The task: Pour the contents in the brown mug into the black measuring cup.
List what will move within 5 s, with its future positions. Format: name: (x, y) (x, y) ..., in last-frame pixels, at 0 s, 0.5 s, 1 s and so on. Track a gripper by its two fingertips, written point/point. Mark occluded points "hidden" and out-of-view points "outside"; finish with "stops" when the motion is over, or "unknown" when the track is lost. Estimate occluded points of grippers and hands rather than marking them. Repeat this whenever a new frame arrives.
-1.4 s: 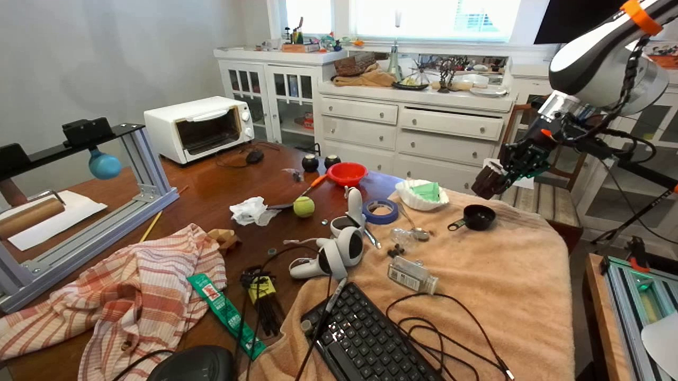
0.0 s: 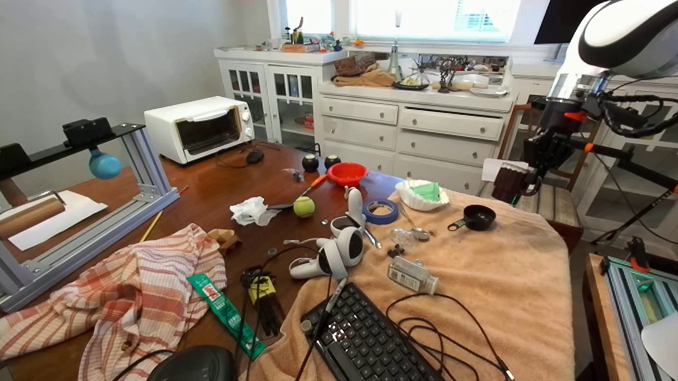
brown mug: (510, 184) (491, 183) (472, 183) (456, 187) (447, 197) (440, 199) (434, 202) (432, 206) stops
gripper: (534, 185)/(529, 185) (523, 173)/(519, 174) (494, 175)/(491, 177) (474, 185)/(471, 187) (467, 196)/(465, 199) (458, 197)/(456, 200) (451, 200)/(449, 203) (449, 204)/(447, 207) (448, 206)/(446, 211) (451, 199)/(445, 214) (461, 178)/(455, 194)

